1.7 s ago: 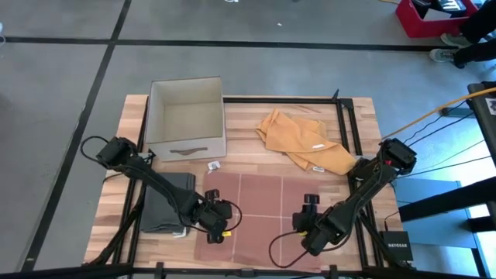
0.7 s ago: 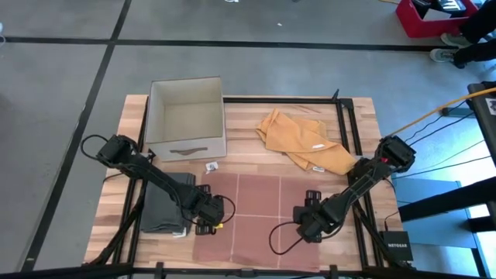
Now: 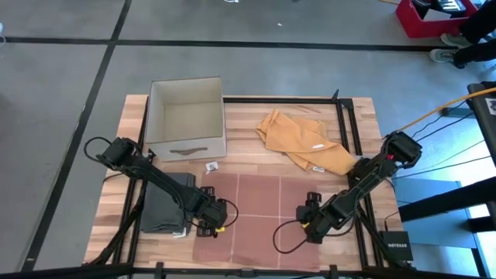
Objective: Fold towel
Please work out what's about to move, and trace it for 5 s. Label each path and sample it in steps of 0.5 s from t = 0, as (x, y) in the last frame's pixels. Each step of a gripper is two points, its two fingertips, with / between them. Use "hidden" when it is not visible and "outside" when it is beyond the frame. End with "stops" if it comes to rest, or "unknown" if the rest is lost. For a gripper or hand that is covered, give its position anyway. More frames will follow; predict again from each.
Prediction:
pink towel: (257, 220) (258, 220) (260, 217) (264, 213) (265, 208) (262, 250) (261, 218) stops
robot's left gripper: (213, 209)/(212, 221) (212, 211)/(212, 218) (209, 211)/(209, 212) (212, 202)/(212, 202) (209, 197)/(209, 197) (207, 234)/(207, 234) (209, 199)/(209, 199) (209, 195)/(210, 202) (243, 199)/(243, 209) (247, 202)/(246, 211) (248, 201)/(247, 210)
robot's right gripper: (304, 226)/(304, 212) (302, 221)/(303, 214) (308, 221)/(308, 220) (310, 211)/(310, 210) (314, 198)/(314, 198) (320, 230)/(320, 230) (314, 204)/(314, 203) (320, 210)/(321, 201) (317, 222)/(321, 210) (322, 225)/(329, 217) (316, 227)/(322, 220)

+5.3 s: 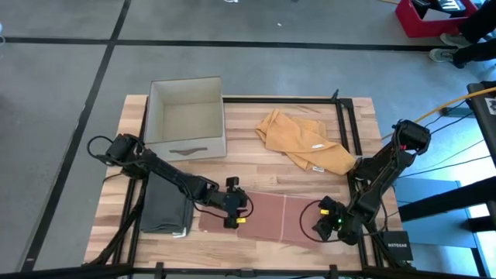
pink towel: (264, 218) (260, 214) (253, 208) (253, 206) (249, 206) (245, 206) (244, 205) (244, 204) stops
robot's left gripper: (248, 201)/(247, 210) (251, 201)/(251, 211) (256, 199)/(255, 208) (256, 196)/(257, 205) (256, 196)/(257, 205) (247, 200)/(247, 209) (259, 198)/(260, 207) (240, 201)/(240, 210) (242, 201)/(243, 210) (236, 204)/(237, 214) (225, 206)/(227, 214)
robot's right gripper: (311, 226)/(317, 219) (300, 216)/(306, 210) (298, 197)/(298, 197) (299, 202)/(299, 201) (284, 198)/(285, 197) (278, 192)/(279, 191) (273, 194)/(273, 193) (265, 190)/(265, 190) (254, 192)/(255, 191) (244, 196)/(245, 196) (242, 197)/(243, 196)

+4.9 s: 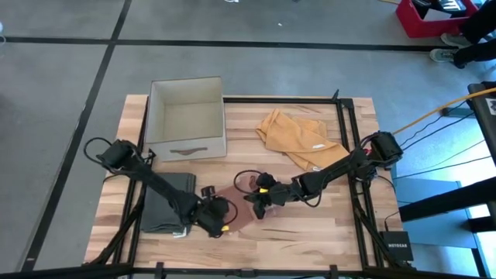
robot's left gripper: (222, 206)/(224, 215) (226, 205)/(228, 214) (223, 210)/(224, 219) (211, 206)/(213, 215) (227, 195)/(230, 204) (222, 185)/(226, 192) (224, 190)/(228, 198) (215, 183)/(220, 190) (223, 191)/(227, 199) (216, 211)/(219, 220) (218, 217)/(220, 226)
robot's right gripper: (244, 196)/(244, 196) (234, 200)/(234, 200) (232, 201)/(234, 197) (230, 203)/(234, 198) (233, 212)/(234, 205) (232, 231)/(232, 224) (225, 228)/(225, 220) (226, 238)/(225, 230) (233, 232)/(232, 224) (236, 195)/(239, 188) (235, 196)/(237, 188)

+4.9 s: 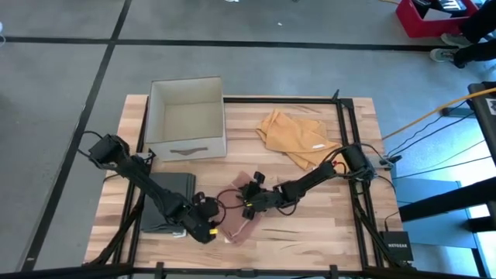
pink towel: (237, 208) (237, 208) (237, 208) (237, 208) (238, 208) (240, 211) (226, 210) (207, 208) (190, 206) (175, 204) (169, 203)
robot's left gripper: (216, 216)/(218, 224) (226, 201)/(228, 210) (230, 193)/(233, 201) (230, 185)/(234, 194) (229, 188)/(234, 197) (238, 199)/(240, 207) (236, 201)/(236, 201) (213, 197)/(214, 198) (174, 194)/(176, 195) (158, 193)/(159, 194) (157, 192)/(159, 194)
robot's right gripper: (236, 195)/(239, 188) (258, 215)/(258, 207) (261, 217)/(262, 209) (260, 216)/(261, 209) (266, 216)/(267, 208) (265, 215)/(266, 207) (281, 223)/(281, 215) (292, 230)/(293, 222) stops

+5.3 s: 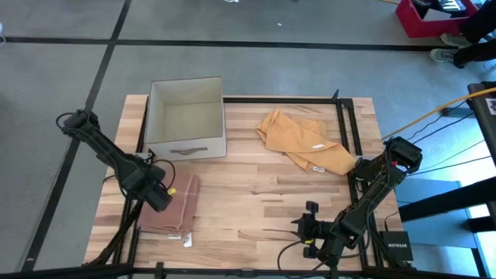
orange towel: (303, 142) (303, 142) (303, 142) (303, 142) (303, 142) (302, 142) (291, 155) (283, 164) (280, 169) stops
robot's left gripper: (146, 195)/(154, 199) (189, 189)/(195, 194) (226, 163)/(230, 171) (236, 159)/(238, 167) (234, 159)/(236, 167) (233, 160)/(235, 168) (233, 161)/(235, 169) (248, 188)/(248, 196) (259, 193)/(259, 200) (254, 187)/(254, 194) (250, 187)/(250, 190)
robot's right gripper: (291, 231)/(292, 223) (290, 231)/(291, 222) (283, 221)/(284, 212) (275, 184)/(280, 174) (281, 156)/(286, 146) (285, 152)/(287, 146) (272, 167)/(272, 166) (267, 192)/(268, 192) (264, 193)/(265, 193) (261, 196)/(261, 195) (261, 196)/(261, 195)

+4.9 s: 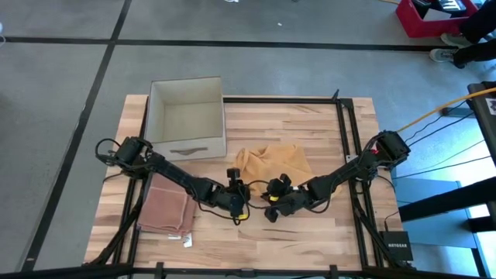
orange towel: (278, 172) (277, 172) (275, 177) (275, 181) (275, 182) (271, 190) (267, 190) (269, 167) (274, 150) (265, 154) (257, 163)
robot's left gripper: (250, 186)/(250, 191) (246, 186)/(246, 186) (236, 182)/(237, 183) (234, 182)/(234, 183) (233, 183)/(233, 184) (237, 190)/(237, 190) (218, 141)/(219, 142) (217, 117)/(217, 118) (212, 102)/(213, 103) (203, 99)/(204, 100) (206, 118)/(206, 119)
robot's right gripper: (261, 197)/(261, 196) (263, 196)/(264, 193) (292, 219)/(292, 209) (311, 233)/(310, 223) (313, 227)/(312, 221) (314, 211)/(314, 211) (326, 171)/(327, 170) (338, 125)/(338, 125) (352, 96)/(352, 95) (344, 113)/(344, 113) (326, 139)/(326, 138)

